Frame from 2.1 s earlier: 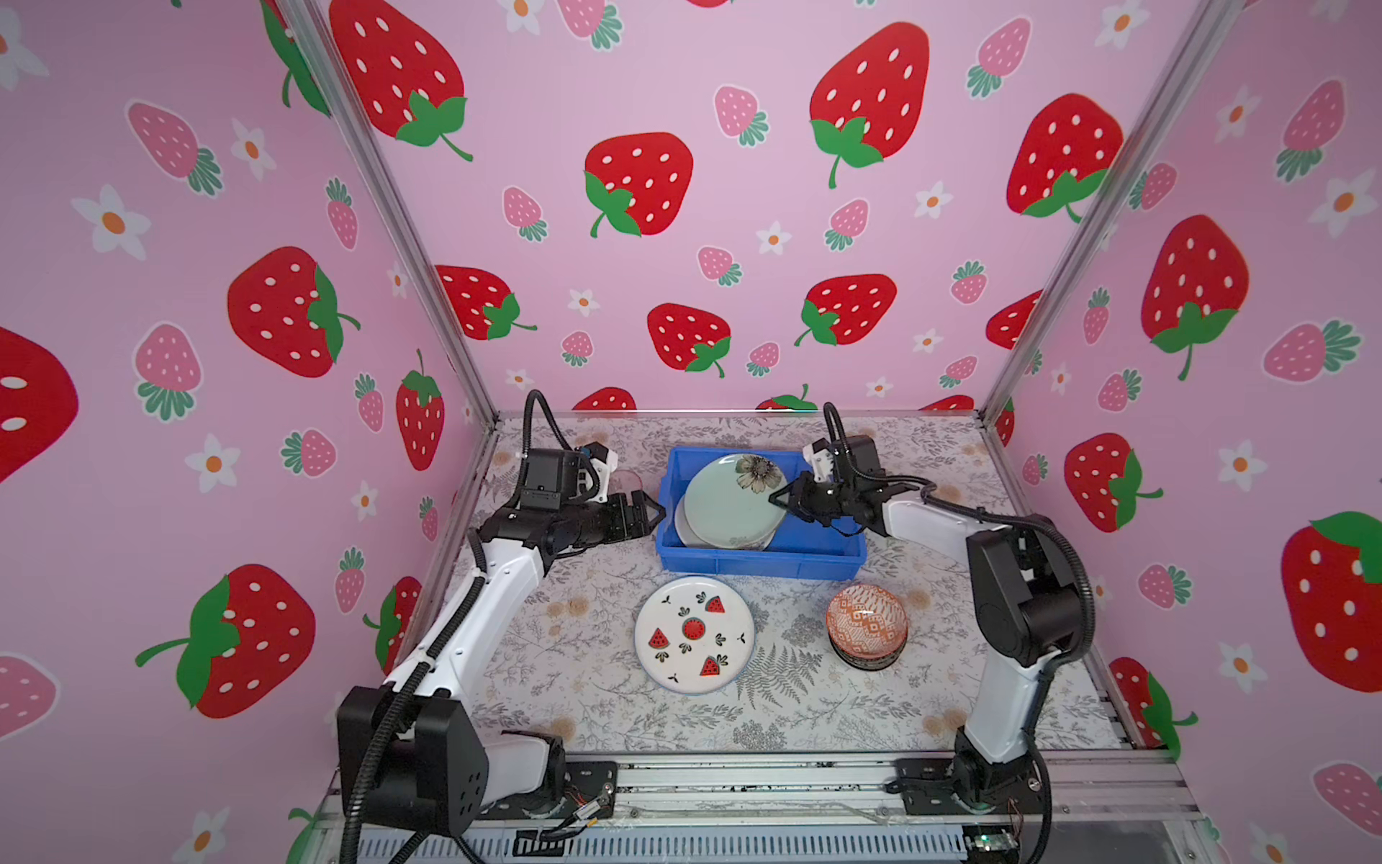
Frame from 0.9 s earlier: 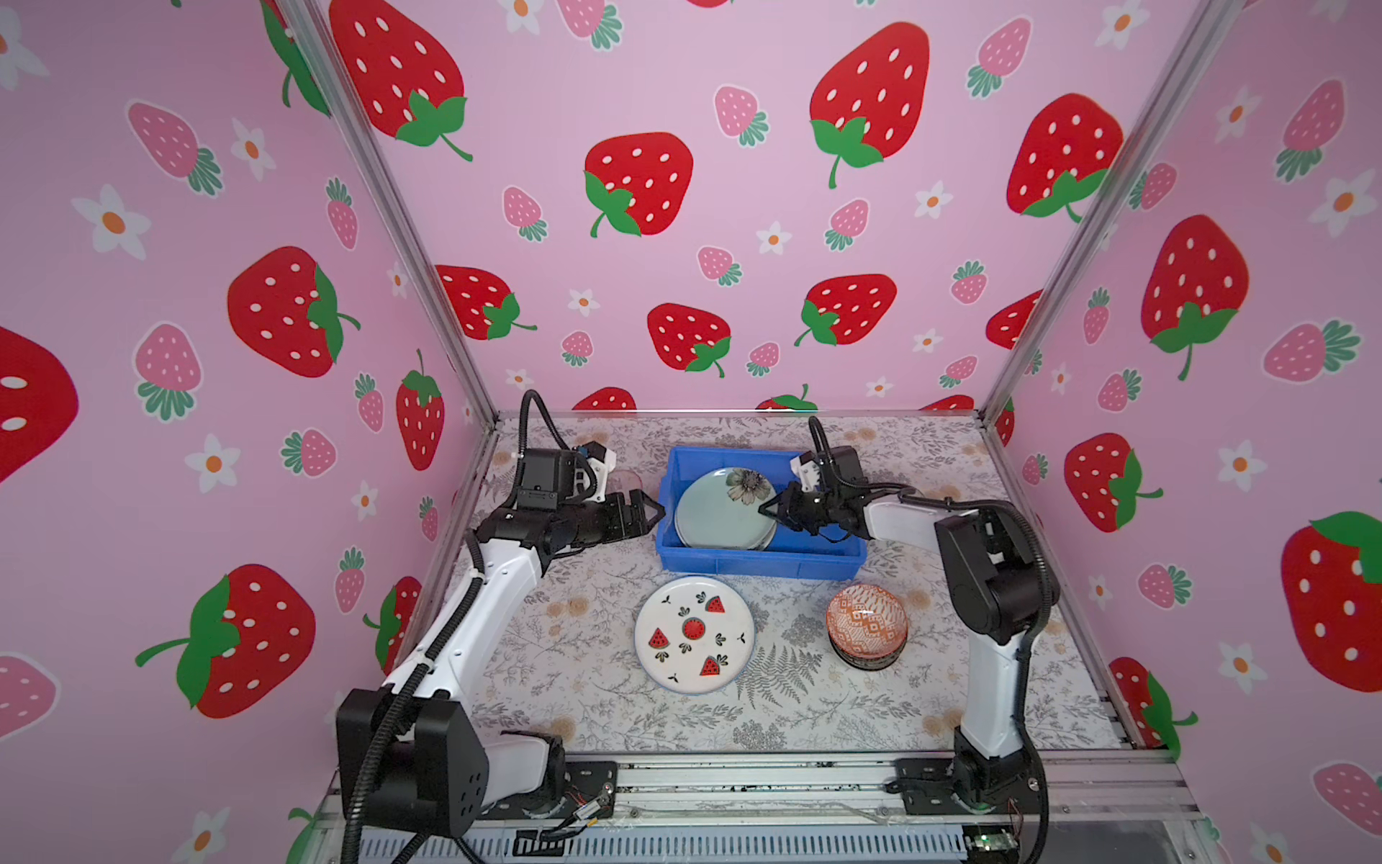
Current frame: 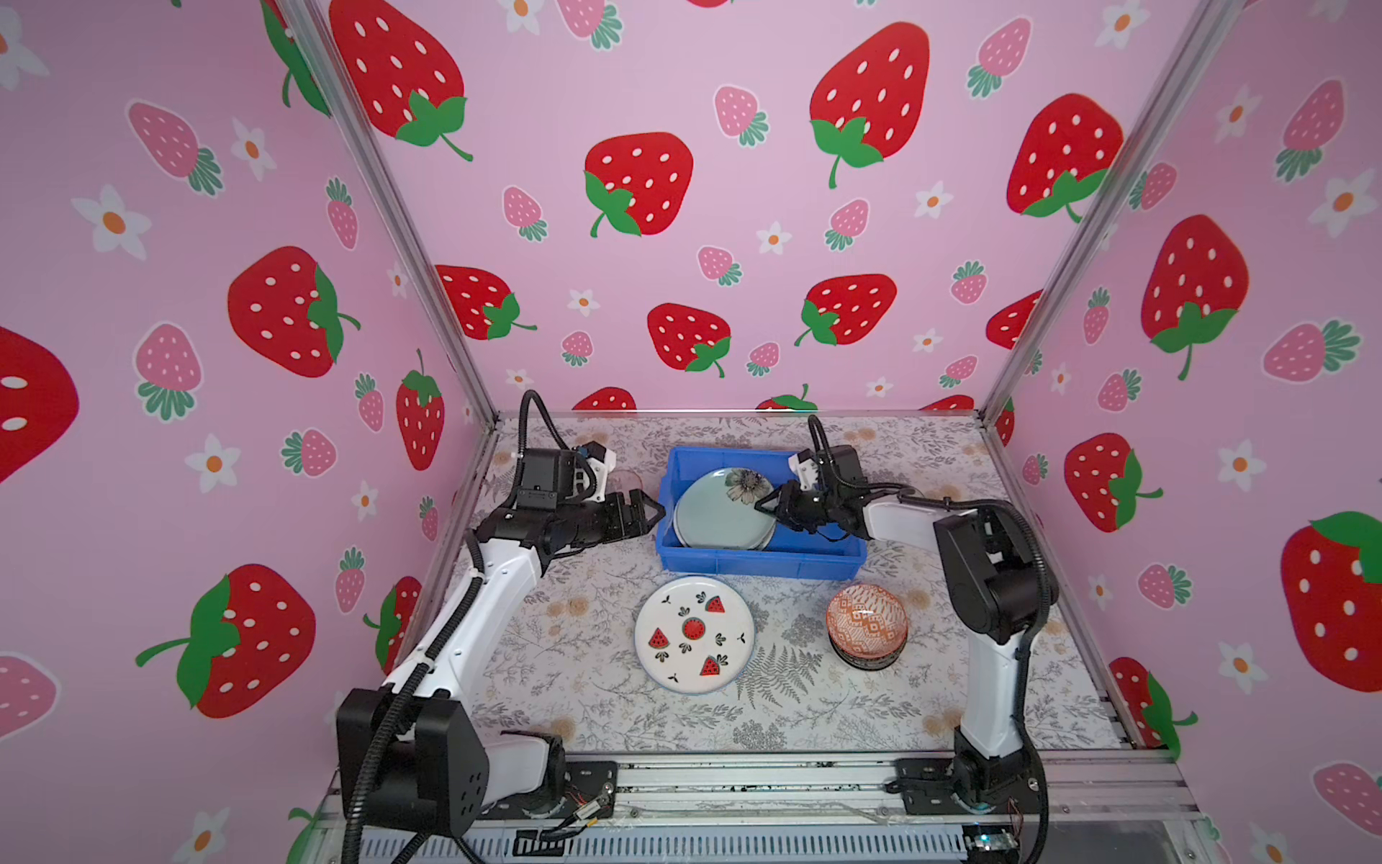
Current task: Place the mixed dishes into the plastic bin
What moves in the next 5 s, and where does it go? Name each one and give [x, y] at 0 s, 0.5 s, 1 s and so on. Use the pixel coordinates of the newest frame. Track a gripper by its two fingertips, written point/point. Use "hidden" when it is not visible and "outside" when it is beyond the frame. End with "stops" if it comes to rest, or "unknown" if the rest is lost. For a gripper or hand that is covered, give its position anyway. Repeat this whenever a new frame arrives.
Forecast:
left gripper: [665, 508]/[654, 525] [665, 508]/[654, 525] [665, 508]/[654, 525] [665, 508]/[654, 525] [665, 508]/[654, 525] [651, 543]/[642, 563] [646, 580]/[635, 599] [648, 605]/[635, 623] [655, 613]/[639, 631] stops
right gripper: [754, 505]/[762, 514] [756, 507]/[763, 516] [758, 505]/[764, 516] [758, 503]/[764, 516] [758, 480]/[764, 497] [734, 520]/[750, 542] [731, 568]/[753, 592] [728, 600]/[752, 622] [723, 611]/[745, 631] [717, 621]/[738, 640] [709, 625]/[731, 643]

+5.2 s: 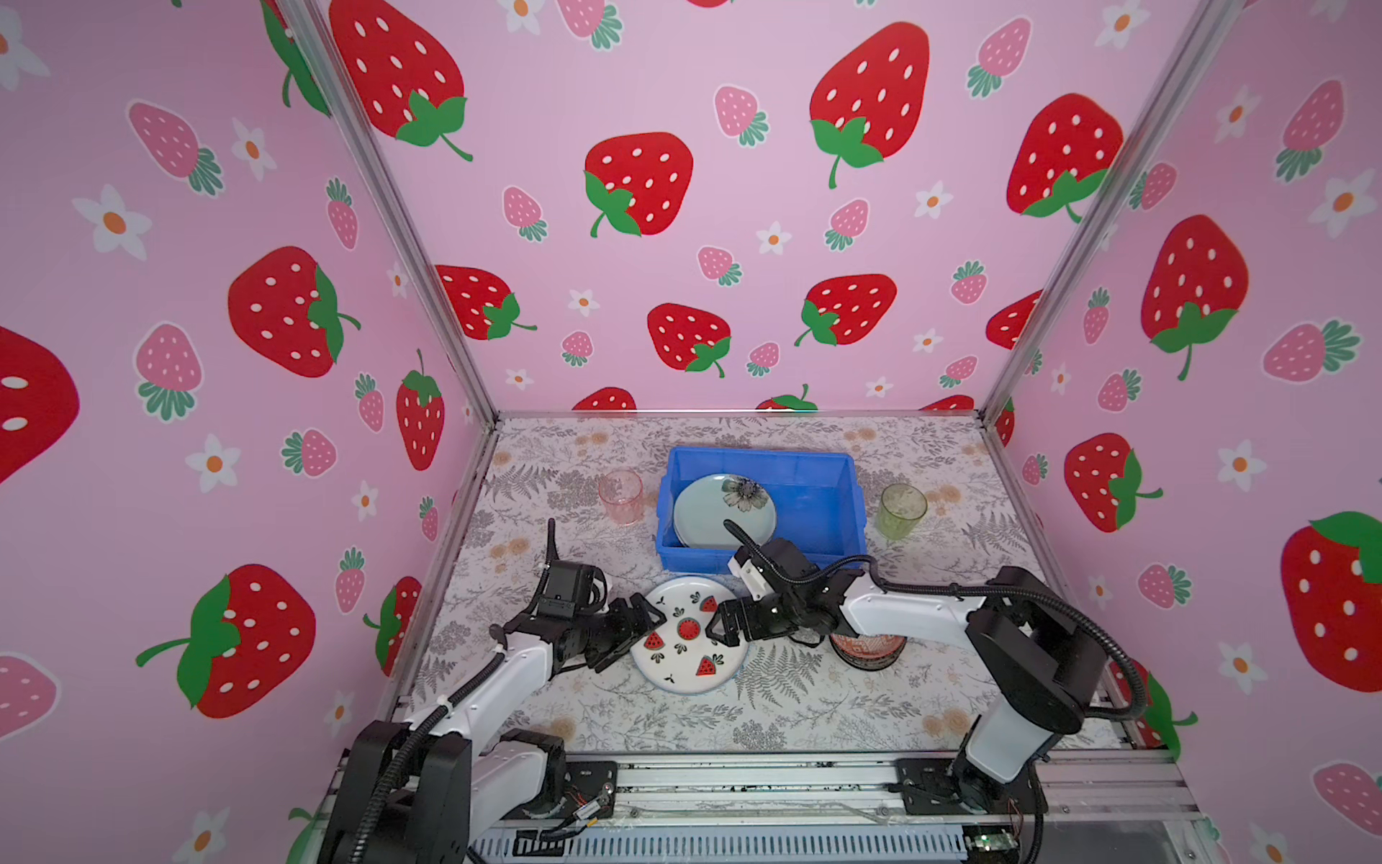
white watermelon plate: [689, 633] [688, 632] [687, 630] [687, 626] [686, 623] [685, 620] [689, 618] [696, 614] [707, 605] [735, 584] [763, 564]
left gripper: [665, 618]/[646, 635] [668, 617]/[646, 635] [669, 615]/[646, 634] [668, 615]/[646, 633] [667, 617]/[648, 632] [666, 619]/[652, 629] [665, 618]/[654, 627] [669, 613]/[659, 622] [679, 602]/[671, 610] [706, 576]/[700, 584] [733, 550]/[728, 558]
right gripper: [706, 626]/[728, 644] [704, 625]/[725, 642] [702, 624]/[723, 642] [700, 624]/[722, 642] [700, 624]/[721, 642] [700, 624]/[721, 642] [703, 623]/[724, 640] [714, 602]/[737, 621] [733, 573]/[757, 594] [759, 564]/[784, 585] [785, 555]/[811, 576]

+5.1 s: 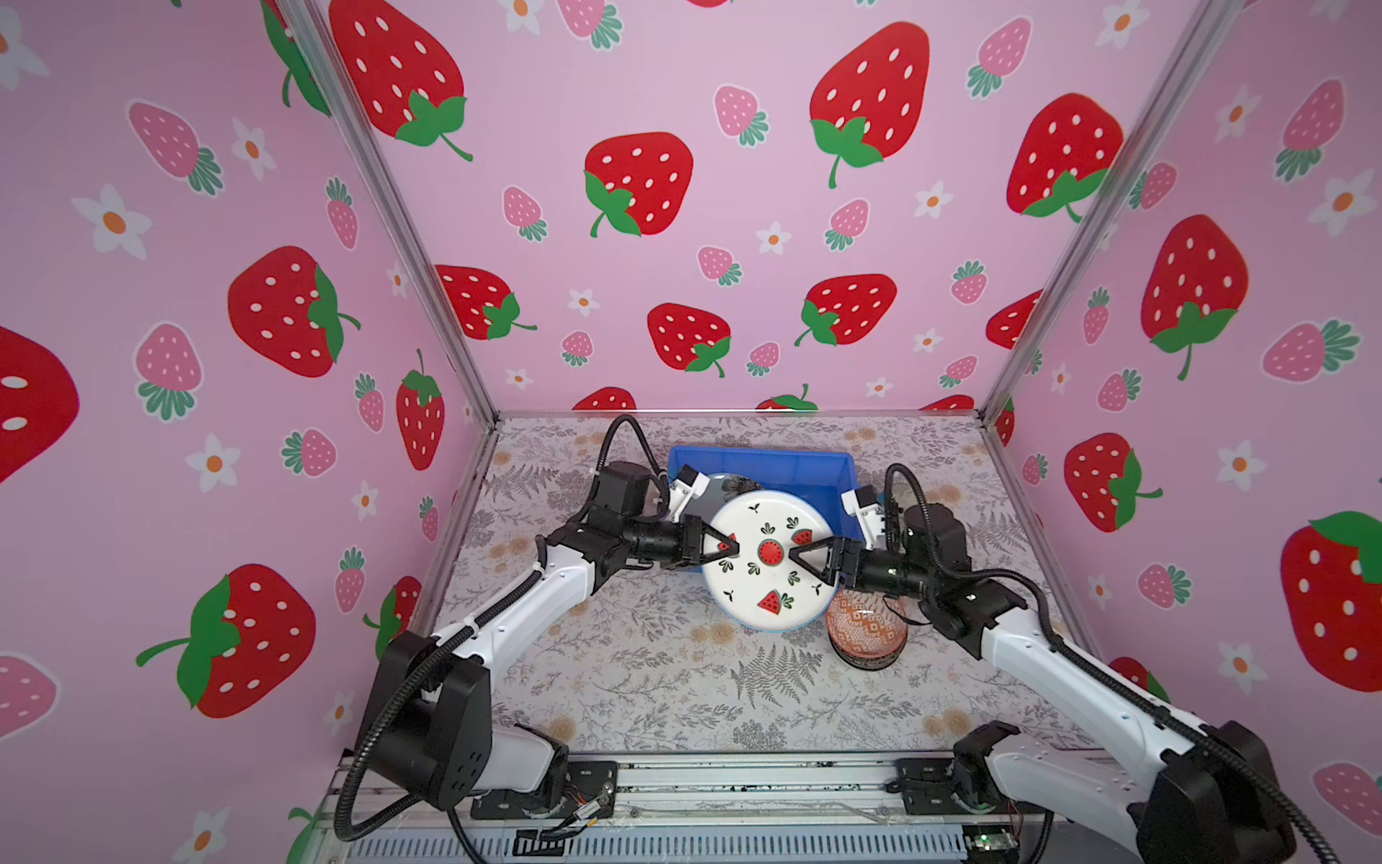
white watermelon plate: [769, 559] [776, 555] [775, 551] [767, 551] [758, 542] [754, 521] [750, 499] [743, 491] [733, 501] stops
left gripper: [739, 544]/[734, 553] [746, 542]/[739, 550] [745, 538]/[738, 546] [739, 536]/[729, 549] [723, 543]/[708, 566] [689, 568]/[674, 599] [655, 592]/[640, 632] [636, 607]/[621, 651] stops
right gripper: [790, 553]/[816, 575] [800, 548]/[821, 569] [799, 546]/[816, 562] [792, 543]/[805, 557] [782, 534]/[792, 544] [777, 513]/[786, 523] [772, 492]/[779, 501] [764, 486]/[770, 493] [752, 496]/[759, 503] stops

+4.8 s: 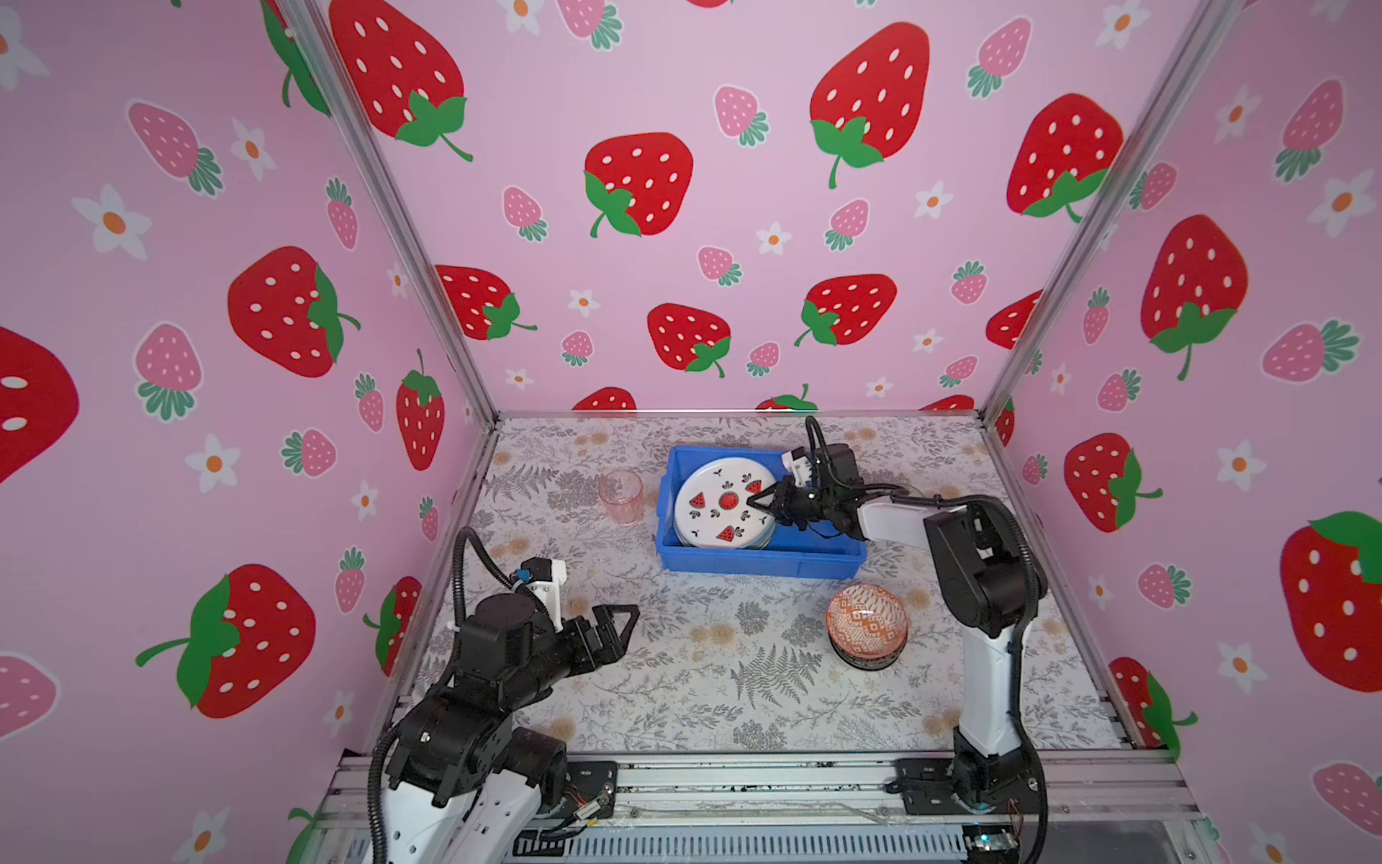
left gripper: [639, 607]/[626, 648] [640, 606]/[626, 648] [641, 603]/[626, 646] [641, 603]/[626, 646] [641, 603]/[626, 646] [642, 603]/[626, 645] [643, 603]/[626, 644] [643, 603]/[626, 644] [643, 594]/[629, 632] [645, 552]/[641, 577] [652, 525]/[648, 549]

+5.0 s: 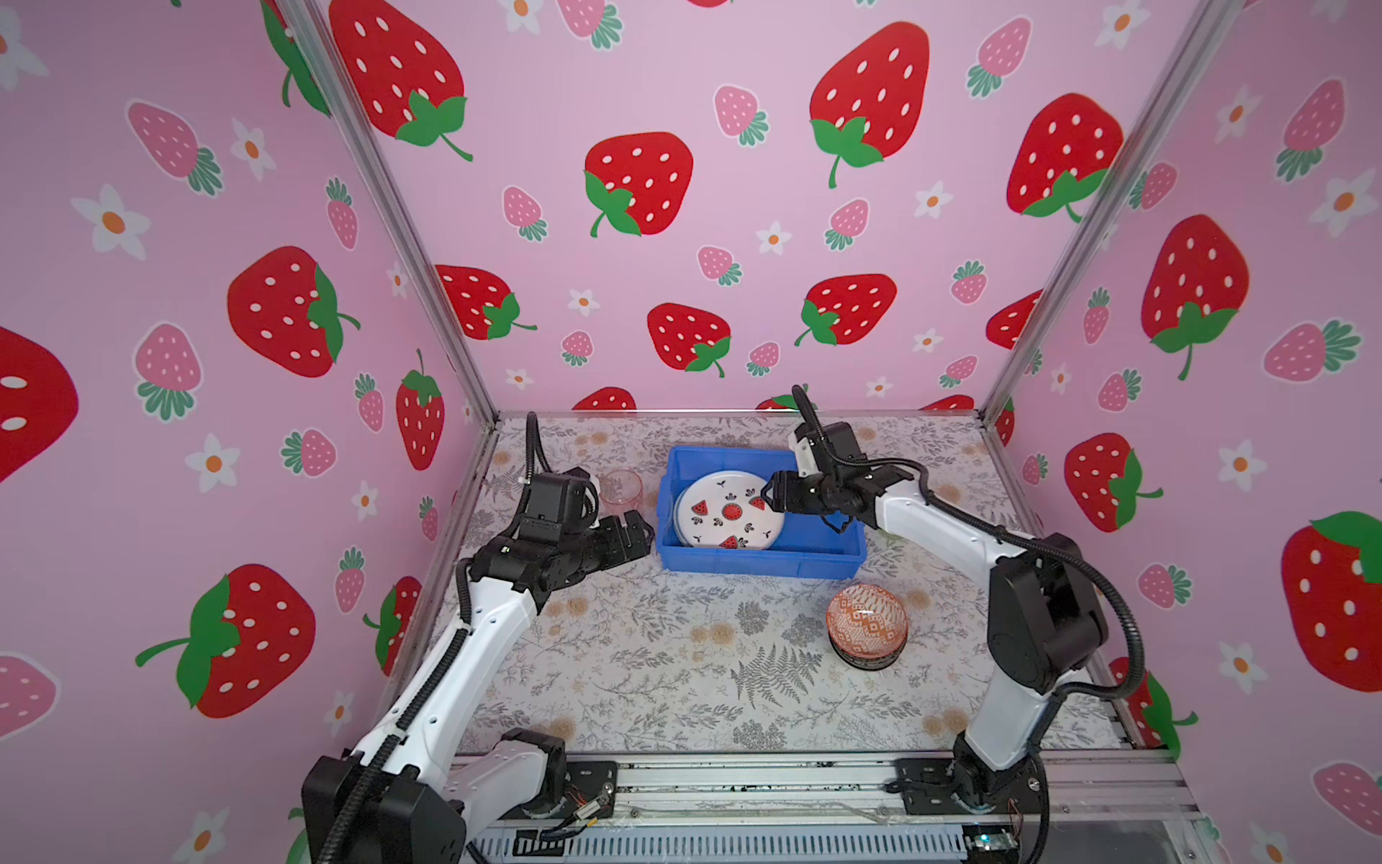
left gripper: [652, 525]/[648, 549] [650, 521]/[643, 544] [639, 533]/[634, 557] [638, 529]/[632, 551] [640, 510]/[635, 530] [632, 487]/[635, 507] [629, 473]/[636, 495] [649, 460]/[655, 485] [695, 452]/[698, 480] [731, 455]/[734, 483] [743, 464]/[748, 495]
right gripper: [762, 488]/[771, 510] [758, 510]/[767, 527] [749, 504]/[758, 523] [763, 496]/[771, 519] [792, 492]/[799, 517] [823, 506]/[831, 535] [852, 526]/[859, 555] [872, 562]/[879, 589] [883, 595]/[891, 621] [882, 613]/[890, 637] [883, 617]/[892, 641]

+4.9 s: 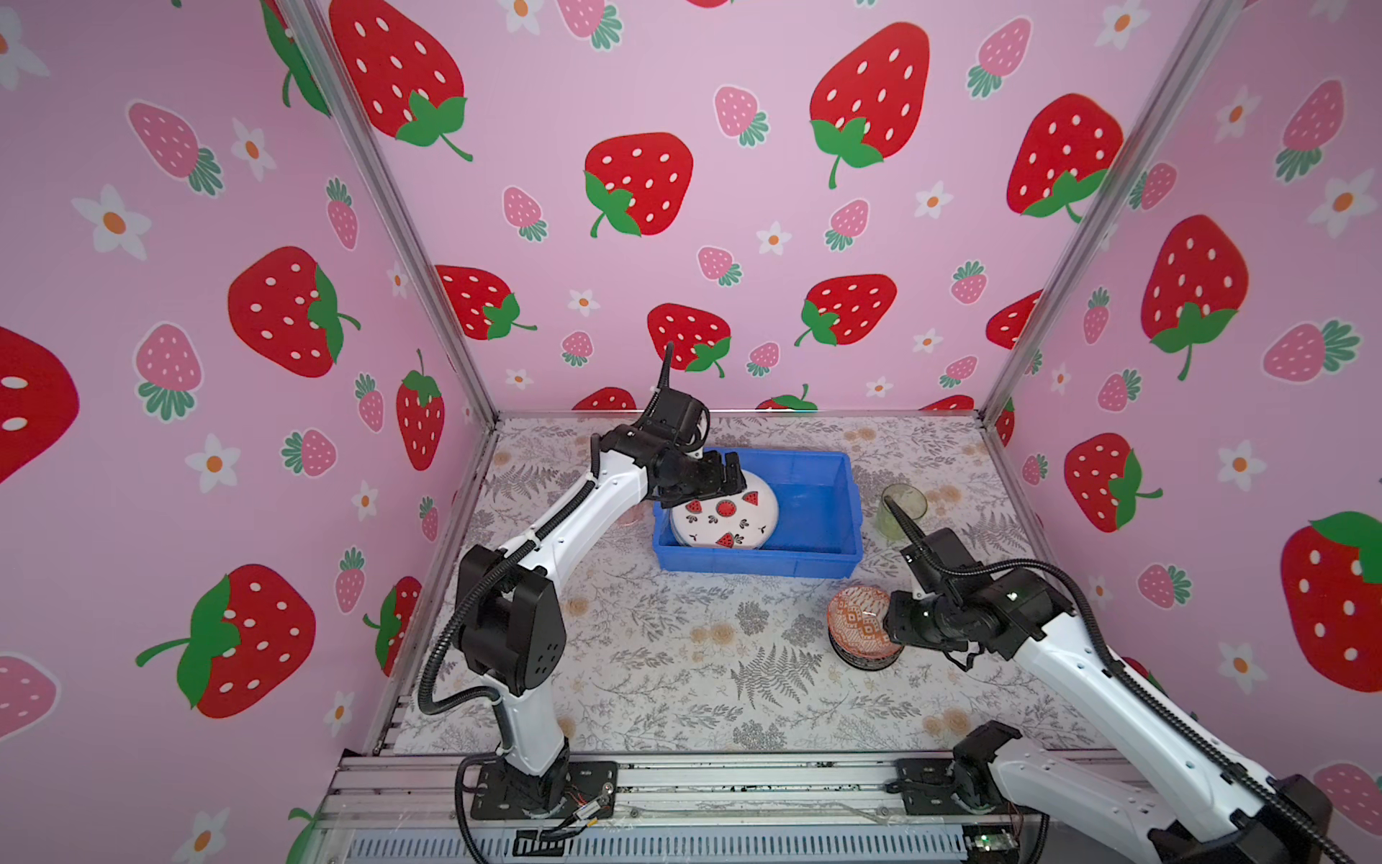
orange patterned bowl: [868, 620] [868, 620] [868, 620] [868, 620] [868, 620] [869, 620] [870, 623] [870, 626] [870, 626] [872, 621] [839, 558]
left gripper: [741, 458]/[745, 488] [764, 507]/[766, 539] [818, 574]/[818, 606] [844, 598]/[841, 629] [849, 597]/[845, 627] [852, 602]/[847, 629] [855, 606]/[849, 628] [853, 610]/[849, 625] [853, 611]/[849, 624] [853, 606]/[849, 619] [819, 549]/[815, 562]
right gripper: [883, 618]/[892, 642] [883, 614]/[892, 638] [889, 591]/[898, 617] [902, 587]/[911, 614] [909, 595]/[920, 623] stops

